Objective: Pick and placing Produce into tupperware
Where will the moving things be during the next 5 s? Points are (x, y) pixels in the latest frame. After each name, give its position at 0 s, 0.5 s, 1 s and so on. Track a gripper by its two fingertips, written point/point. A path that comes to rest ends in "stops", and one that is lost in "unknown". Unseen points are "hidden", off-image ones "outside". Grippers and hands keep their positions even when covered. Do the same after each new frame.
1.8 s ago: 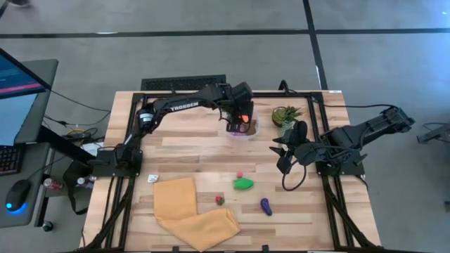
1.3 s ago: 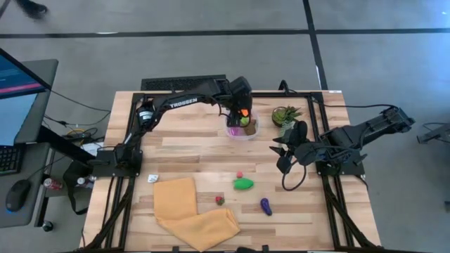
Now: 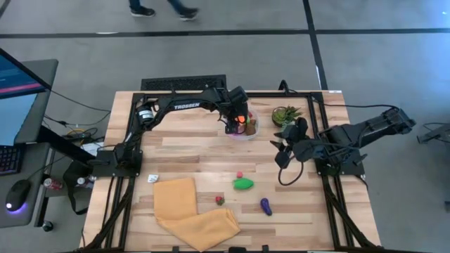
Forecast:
robot's left gripper: (238, 115)/(238, 124) (237, 111)/(237, 124) (227, 114)/(227, 128) (212, 120)/(212, 135) (181, 117)/(185, 132) (168, 132)/(173, 144) stops
robot's right gripper: (270, 141)/(275, 134) (271, 141)/(275, 134) (272, 146)/(276, 139) (258, 171)/(260, 162) (247, 179)/(249, 170) (246, 186)/(248, 174) (246, 190)/(247, 179) (246, 189)/(247, 178) (245, 192)/(248, 177) stops

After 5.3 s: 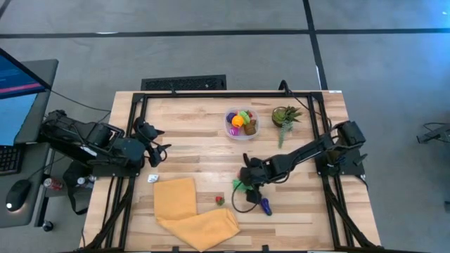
green toy vegetable: (243, 185) (242, 186) (242, 186) (242, 186) (240, 187) (237, 189) (236, 188) stops
robot's right gripper: (245, 193)/(247, 178) (243, 195)/(245, 180) (243, 193)/(245, 181) (243, 193)/(245, 181) (243, 195)/(245, 184) (242, 196)/(244, 184) (240, 196)/(241, 184) (237, 194)/(239, 183) (233, 195)/(235, 181) (230, 194)/(229, 179) (229, 199)/(227, 184)

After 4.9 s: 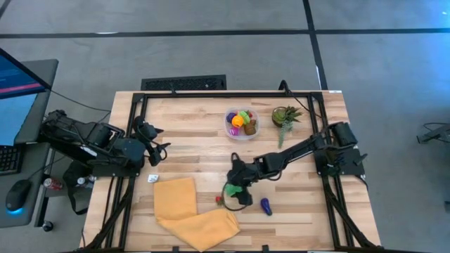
green toy vegetable: (233, 188) (233, 188) (233, 188) (233, 187) (233, 186) (232, 186) (231, 183) (228, 166) (231, 143) (242, 124) (248, 112)
robot's right gripper: (231, 197)/(229, 182) (231, 200)/(229, 185) (234, 197)/(232, 183) (236, 196)/(234, 183) (235, 195)/(234, 184) (234, 195)/(233, 184) (233, 191)/(232, 181) (221, 175)/(223, 165) (225, 150)/(228, 140) (238, 136)/(243, 127) (243, 116)/(251, 108)

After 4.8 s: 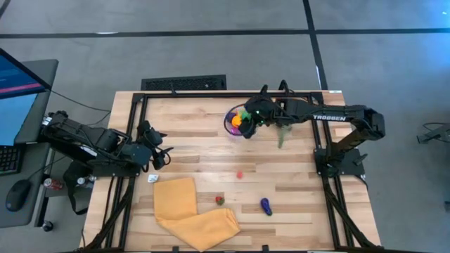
robot's left gripper: (168, 135)/(173, 147) (169, 135)/(174, 147) (169, 135)/(174, 147) (169, 135)/(174, 146) (168, 134)/(174, 146) (168, 134)/(174, 146) (168, 134)/(174, 146) (173, 134)/(179, 146) (183, 128)/(189, 141) (195, 124)/(203, 135) (214, 141)/(217, 154)
robot's right gripper: (241, 122)/(248, 114) (244, 115)/(251, 108) (243, 121)/(251, 115) (245, 114)/(253, 109) (243, 111)/(253, 108) (241, 112)/(251, 108) (241, 112)/(251, 107) (248, 115)/(258, 107) (259, 133)/(267, 121) (269, 138)/(276, 124) (276, 146)/(282, 134)

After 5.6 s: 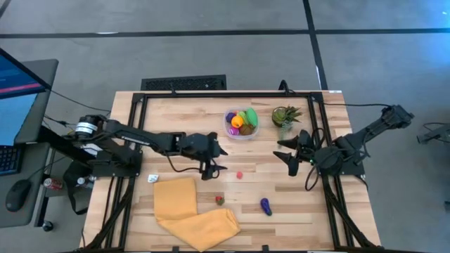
robot's left gripper: (228, 154)/(227, 167) (233, 159)/(231, 172) (234, 158)/(233, 170) (235, 161)/(234, 173) (235, 165)/(234, 176) (245, 169)/(244, 181) (244, 170)/(243, 181) (240, 170)/(239, 180) stops
robot's right gripper: (273, 152)/(278, 142) (276, 155)/(280, 144) (284, 163)/(285, 151) (293, 159)/(293, 145) (297, 154)/(296, 141) stops

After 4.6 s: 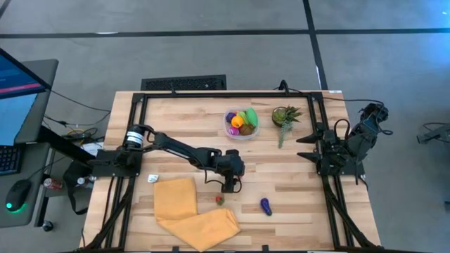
small pink toy fruit: (240, 176) (240, 176) (240, 176) (247, 168) (248, 145) (250, 122) (248, 120) (250, 124) stops
robot's left gripper: (242, 172)/(240, 180) (241, 173)/(240, 181) (242, 175)/(241, 178) (246, 168)/(246, 172) (252, 142)/(252, 146) (248, 117)/(249, 120) (249, 110)/(251, 113) (249, 109)/(251, 116) (245, 125)/(246, 131) (227, 150)/(225, 157) (211, 161)/(208, 167)
robot's right gripper: (297, 154)/(296, 141) (297, 154)/(296, 141) (297, 154)/(296, 141) (297, 154)/(296, 141) (297, 154)/(296, 141) (297, 154)/(296, 141) (297, 154)/(296, 141) (297, 154)/(296, 141) (297, 153)/(296, 142) (294, 154)/(294, 143) (287, 163)/(285, 156)

